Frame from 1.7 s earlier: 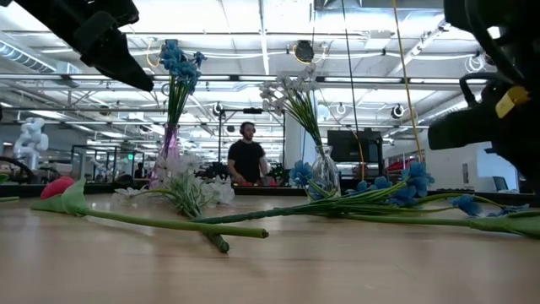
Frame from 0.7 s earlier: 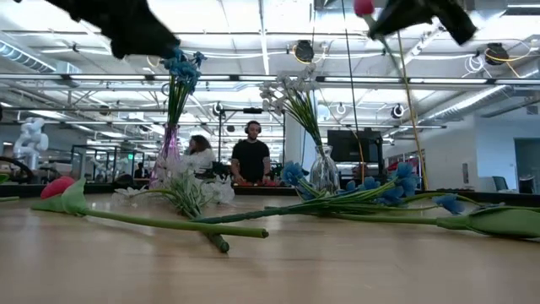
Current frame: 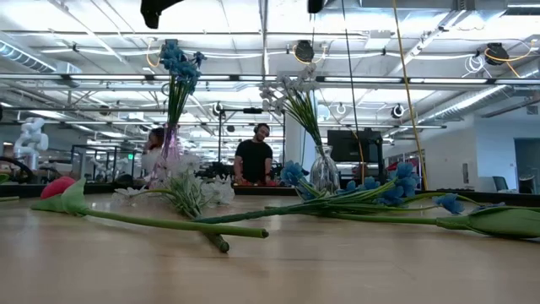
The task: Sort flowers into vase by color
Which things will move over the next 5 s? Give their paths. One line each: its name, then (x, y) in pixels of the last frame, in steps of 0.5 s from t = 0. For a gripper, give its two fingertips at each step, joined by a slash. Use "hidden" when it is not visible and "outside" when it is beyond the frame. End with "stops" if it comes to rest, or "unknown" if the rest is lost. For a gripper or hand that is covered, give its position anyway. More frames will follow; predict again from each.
red tulip: hidden (220, 38) (221, 38) (223, 39) (224, 41) (221, 39) (187, 33) (154, 30) (146, 31) (151, 32) (157, 32)
purple glass vase: (167, 162) (167, 162) (167, 162) (167, 162) (167, 162) (167, 162) (167, 162) (167, 162) (167, 162) (168, 162) (186, 164)
compact blue flower bunch: (179, 89) (179, 89) (179, 89) (179, 89) (179, 89) (179, 89) (179, 89) (179, 89) (179, 89) (179, 89) (197, 94)
robot's left gripper: outside outside outside outside outside outside outside outside outside outside (157, 11)/(158, 10)
robot's right gripper: outside outside outside outside outside (214, 8)/(217, 16) (286, 42)/(291, 54) (339, 81)/(342, 83) (329, 82)/(330, 83) (323, 77)/(323, 78) (322, 76)/(322, 77)

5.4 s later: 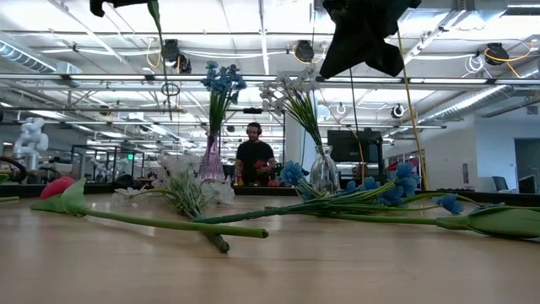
red tulip: (159, 32) (161, 32) (161, 34) (170, 37) (192, 37) (196, 43) (199, 49) (201, 55) (205, 63) (215, 83) (214, 96)
robot's left gripper: outside outside (159, 2)/(160, 1) (170, 9)/(171, 8) (194, 7)/(195, 7) (199, 29)/(199, 28) (200, 32)/(200, 31) (200, 38)/(200, 37) (202, 44)/(202, 44) (216, 65)/(216, 65) (214, 85)/(214, 85)
robot's right gripper: (322, 76)/(322, 77) (321, 79)/(322, 80) (300, 72)/(301, 73) (299, 85)/(300, 85) (302, 118)/(303, 118) (357, 135)/(357, 135) (352, 127)/(352, 127) stops

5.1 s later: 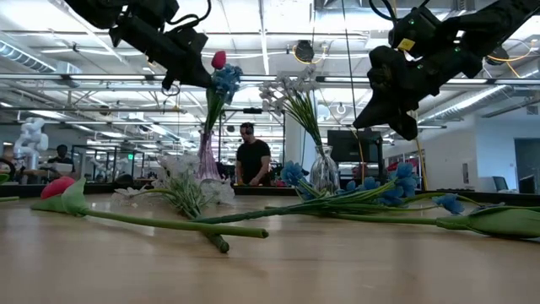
red tulip: (213, 98) (201, 95) (184, 91) (180, 86) (178, 85) (179, 84) (182, 83) stops
purple glass vase: (207, 165) (191, 165) (176, 163) stops
compact blue flower bunch: (219, 100) (211, 95) (196, 90) (192, 89) (190, 89) (191, 88) stops
robot's left gripper: (214, 86)/(214, 86) (202, 79)/(202, 79) (185, 79)/(186, 79) (183, 79)/(184, 78) (177, 90)/(179, 89) (177, 88)/(179, 86) (172, 95)/(177, 91) (156, 82)/(163, 76) (127, 77)/(130, 68) (119, 72)/(122, 61) (119, 72)/(122, 62)
robot's right gripper: (352, 127)/(352, 127) (352, 127)/(352, 127) (352, 127)/(352, 127) (352, 127)/(352, 127) (352, 127)/(352, 127) (352, 127)/(352, 127) (352, 127)/(352, 127) (353, 130)/(353, 130) (342, 98)/(342, 98) (341, 76)/(341, 76) (359, 94)/(359, 94)

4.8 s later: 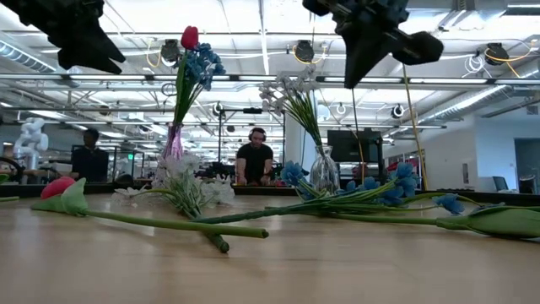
spreading blue flower bunch: (356, 198) (356, 198) (356, 198) (356, 198) (354, 198) (334, 195) (289, 166) (297, 96) (306, 26) (288, 8) (270, 7)
robot's left gripper: (119, 72)/(122, 62) (117, 75)/(119, 65) (115, 76)/(118, 66) (115, 76)/(118, 66) (115, 76)/(118, 66) (115, 76)/(118, 66) (115, 76)/(118, 66) (125, 79)/(128, 69) (147, 87)/(151, 80) (162, 98)/(166, 93) (169, 104)/(172, 102)
robot's right gripper: (349, 89)/(349, 89) (367, 91)/(367, 91) (368, 139)/(374, 140) (348, 173)/(380, 177) (306, 207)/(356, 217) (312, 210)/(330, 214) (296, 161)/(300, 162) (335, 113)/(336, 114) (313, 27)/(313, 27) outside outside

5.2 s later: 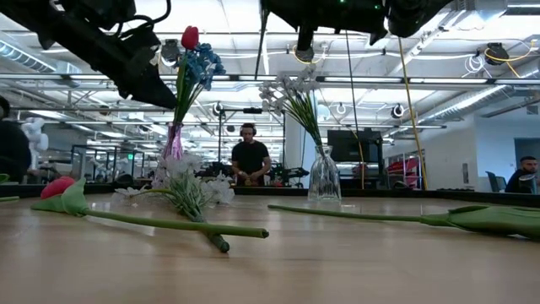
red tulip: (183, 82) (183, 82) (183, 82) (181, 83) (168, 61) (166, 59) (165, 57) (165, 57) (165, 57) (165, 59) (166, 69)
compact blue flower bunch: (194, 86) (194, 86) (194, 86) (196, 87) (183, 66) (179, 63) (175, 61) (175, 61) (175, 61) (176, 63) (177, 72)
spreading blue flower bunch: (266, 7) (266, 7) (265, 10) (256, 19) (247, 13) (222, 22) (197, 30) (190, 27) (183, 25) (179, 45) (178, 51)
robot's left gripper: (172, 105)/(176, 102) (179, 107)/(184, 106) (182, 104)/(188, 103) (186, 103)/(186, 103) (178, 82)/(179, 82) (174, 78)/(175, 77) (174, 78)/(175, 77) (174, 78)/(175, 77) (174, 78)/(175, 77) (174, 78)/(175, 78) (175, 92)/(176, 91)
robot's right gripper: (261, 1)/(261, 1) (261, 6)/(261, 7) (261, 13)/(261, 14) (250, 29)/(250, 30) (241, 21)/(241, 22) (190, 27)/(191, 27) (192, 42)/(192, 42) (184, 45)/(184, 45) (182, 38)/(182, 38) (175, 65)/(175, 65) (173, 77)/(173, 77)

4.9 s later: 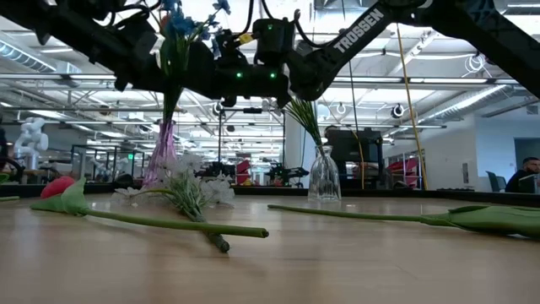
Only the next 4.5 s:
red tulip: (166, 68) (165, 73) (162, 75) stops
spreading blue flower bunch: (178, 51) (176, 53) (177, 59) (177, 65) stops
robot's left gripper: (174, 89)/(175, 89) (174, 90)/(176, 88) (165, 92)/(168, 89) (158, 92)/(160, 90) (144, 82)/(145, 80) (139, 84)/(139, 80) stops
robot's right gripper: (173, 77)/(173, 77) (170, 84)/(175, 87) (182, 86)/(190, 91) (197, 87)/(205, 92) (227, 81)/(235, 88) (268, 96)/(278, 103) (261, 71)/(262, 72) (290, 89)/(290, 89) (418, 52)/(419, 52) (498, 86)/(535, 92)

